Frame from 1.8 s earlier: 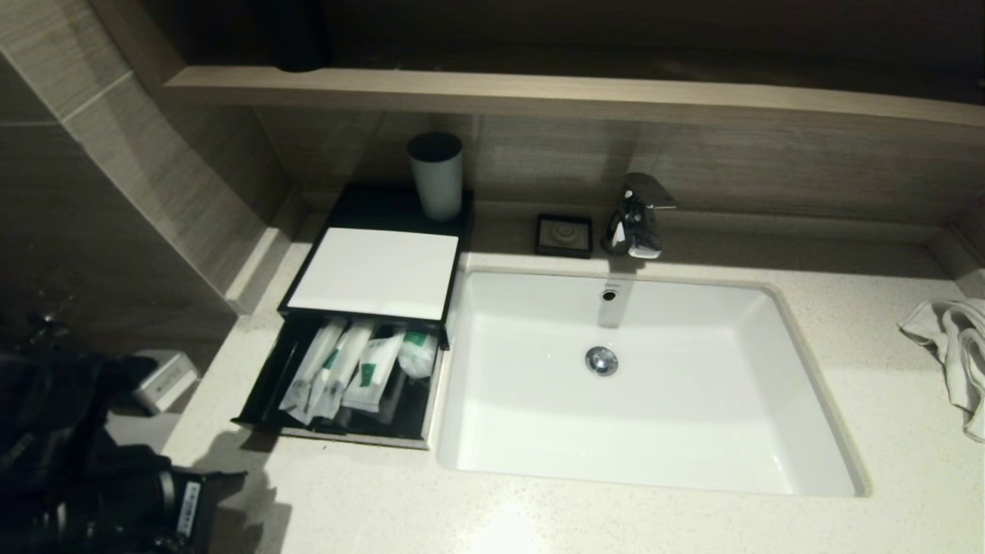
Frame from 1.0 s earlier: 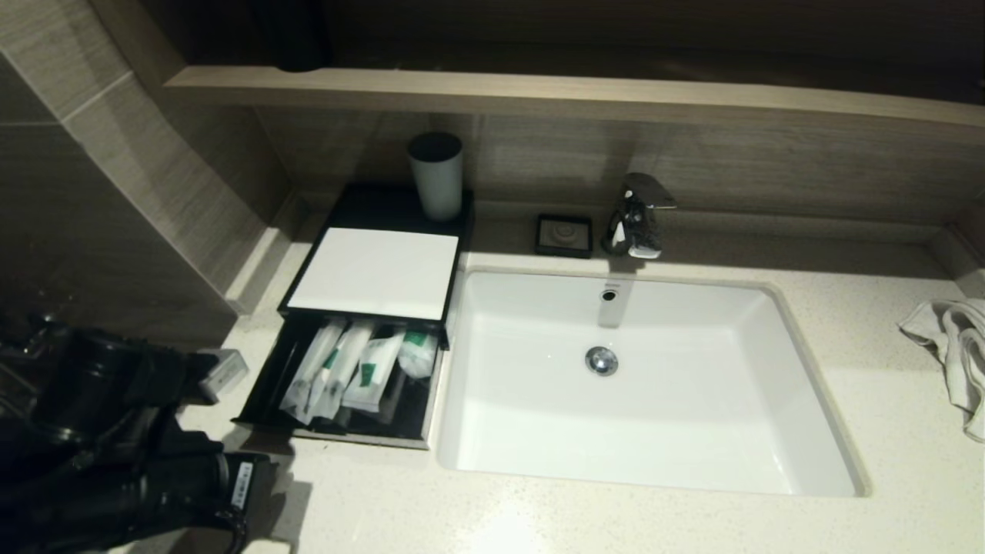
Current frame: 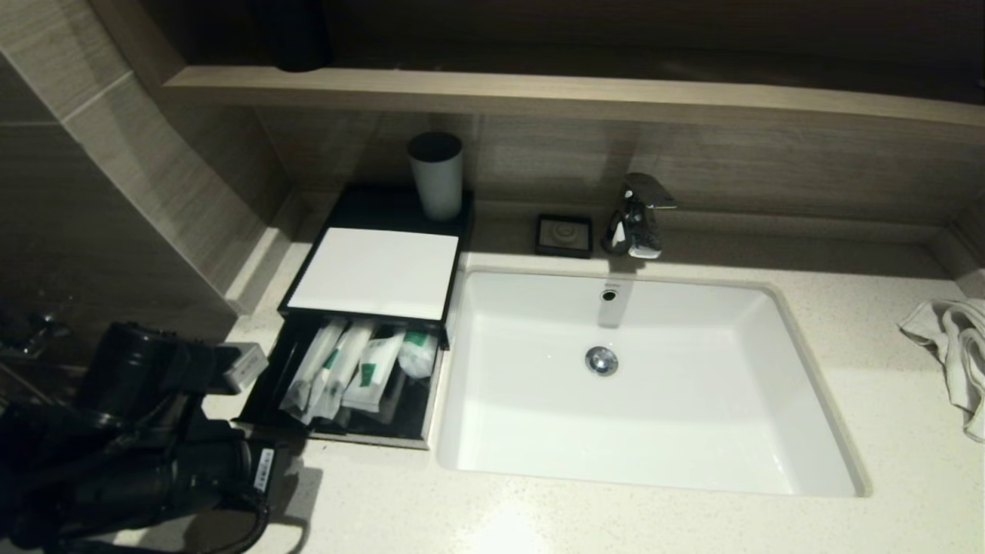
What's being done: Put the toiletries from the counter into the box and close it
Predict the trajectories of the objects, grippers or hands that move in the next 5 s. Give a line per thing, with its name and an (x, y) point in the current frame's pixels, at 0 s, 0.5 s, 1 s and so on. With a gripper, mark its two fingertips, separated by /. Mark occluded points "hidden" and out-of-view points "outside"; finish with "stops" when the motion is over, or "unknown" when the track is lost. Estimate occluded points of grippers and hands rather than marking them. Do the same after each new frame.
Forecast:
black toiletry drawer: (348, 376) (348, 376) (348, 376) (352, 361) (356, 347) (360, 335) (364, 323) (367, 314) (370, 305) (372, 298) (373, 295)
robot's left gripper: (283, 457)/(285, 458) (289, 448)/(291, 448) (300, 438)/(302, 439) (311, 423)/(313, 423) (317, 404)/(319, 404) (326, 387)/(328, 388) (333, 374)/(335, 374) (339, 362)/(341, 362) (344, 357)/(346, 357) (348, 341)/(350, 341) (350, 335)/(352, 335)

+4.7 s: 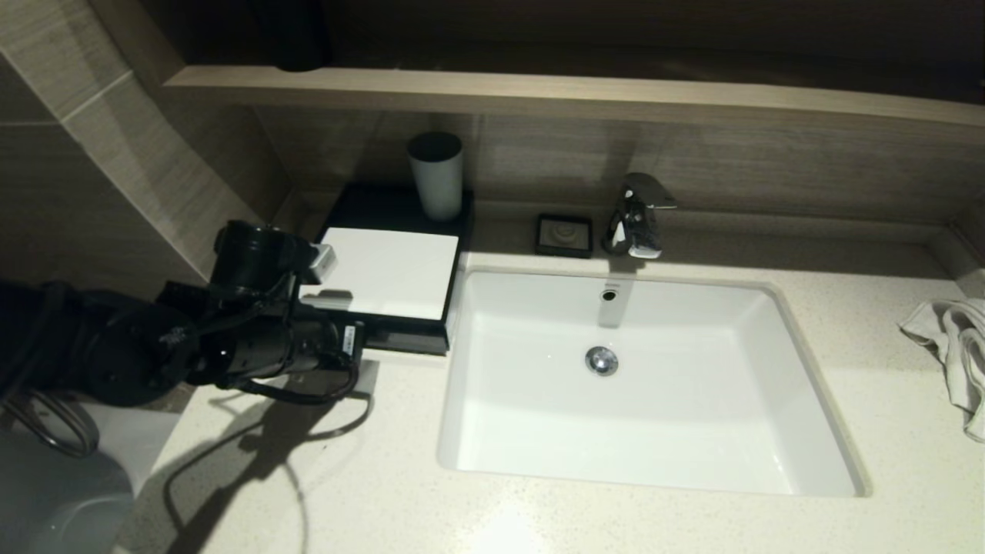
robot's left gripper: (348, 340)/(350, 340) (351, 330)/(353, 331) (346, 331)/(348, 332) (326, 338)/(328, 338) (301, 301)/(303, 301) (269, 234)/(271, 234) (263, 164)/(265, 164) (255, 120)/(257, 120) (245, 92)/(248, 92) (255, 85)/(257, 85) (231, 71)/(277, 73)

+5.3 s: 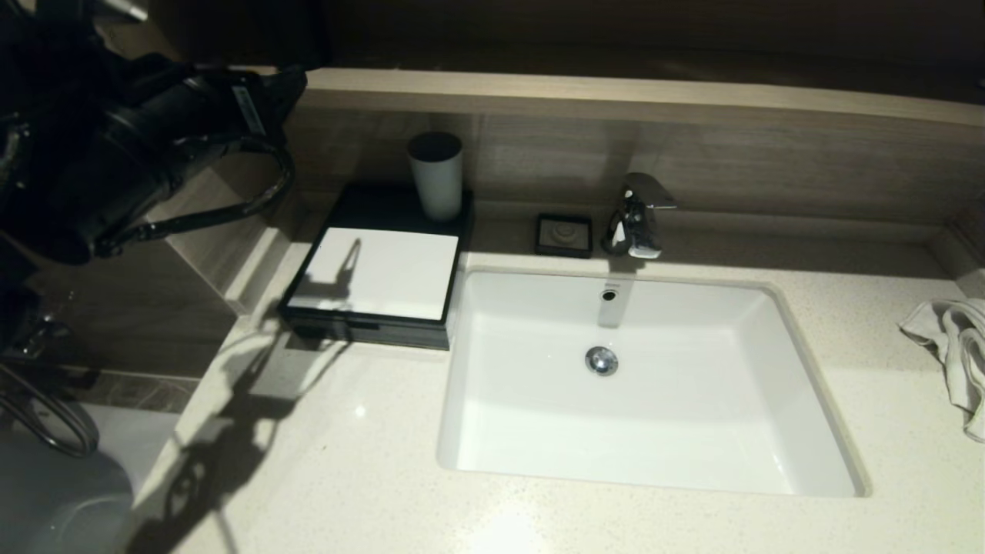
black cup: (291, 23) (291, 23) (291, 23) (291, 23) (291, 23) (291, 23) (291, 23) (291, 23) (289, 19) (286, 11) (275, 7)
robot's left gripper: (225, 71)/(300, 75) (217, 51)/(313, 55) (232, 46)/(333, 50) (239, 43)/(341, 51) (240, 33)/(341, 41) (242, 32)/(340, 40) (243, 26)/(339, 33) (241, 19)/(338, 25) (241, 18)/(338, 24) (255, 11)/(314, 14) (253, 7)/(312, 9)

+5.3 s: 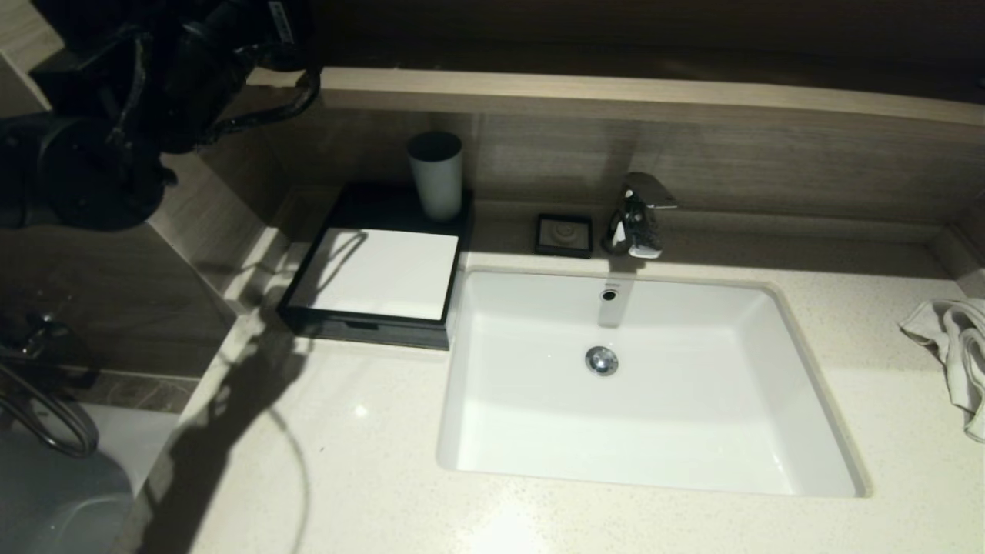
black cup: (266, 5) (245, 22) (225, 38) (191, 89) (192, 183) (223, 208) (254, 233) (281, 243) (300, 225) (318, 208) (331, 198)
robot's left gripper: outside (222, 7)/(286, 8) (198, 57)/(265, 58) (174, 113)/(244, 115) (181, 200)/(247, 206) (203, 242)/(266, 245) (236, 254)/(294, 257) (265, 260)/(318, 263) (286, 238)/(336, 239) (302, 226)/(350, 227) (314, 213)/(361, 214)

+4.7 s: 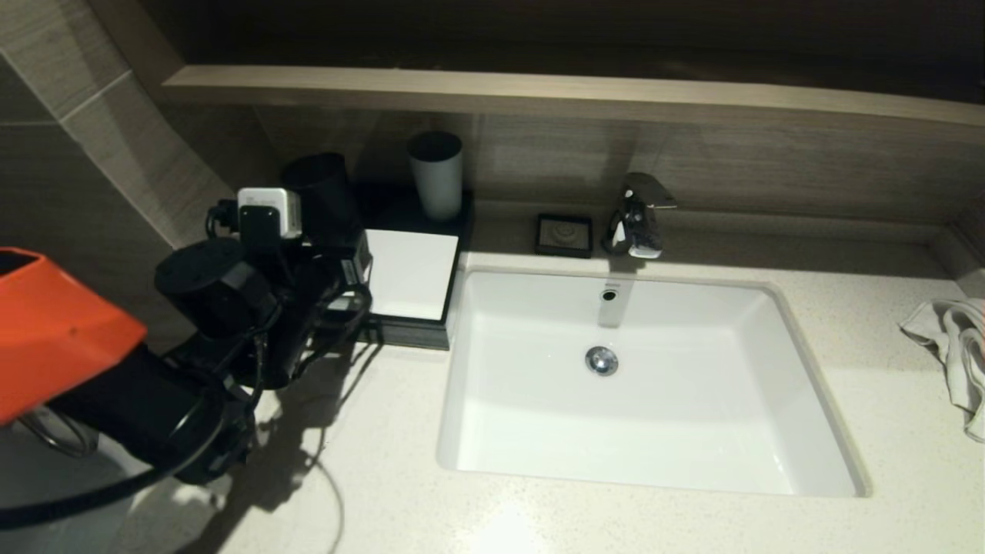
black cup: (323, 203) (335, 195) (342, 187) (347, 179) (353, 172) (355, 168) (355, 163) (355, 161) (357, 158) stops
robot's left gripper: (306, 220)/(354, 222) (318, 211)/(365, 213) (327, 200)/(372, 202) (331, 189)/(374, 190) (336, 186)/(378, 188) (338, 182)/(380, 184) (339, 177)/(381, 178) (340, 175)/(381, 176) (343, 172)/(383, 172) stops

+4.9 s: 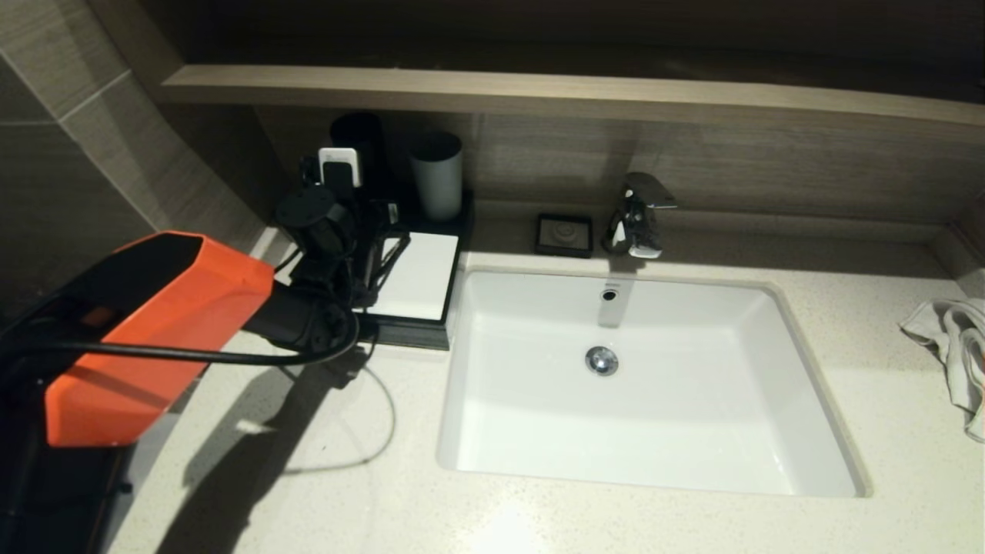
robot's left gripper: (346, 170)/(387, 171) (344, 171)/(389, 172) (335, 169)/(396, 171) (324, 172)/(393, 175) (303, 176)/(380, 181) (314, 198)/(360, 200) (338, 203)/(340, 203) (340, 205)/(342, 205) (341, 208)/(343, 208) (344, 212)/(346, 212) (348, 214)/(350, 214)

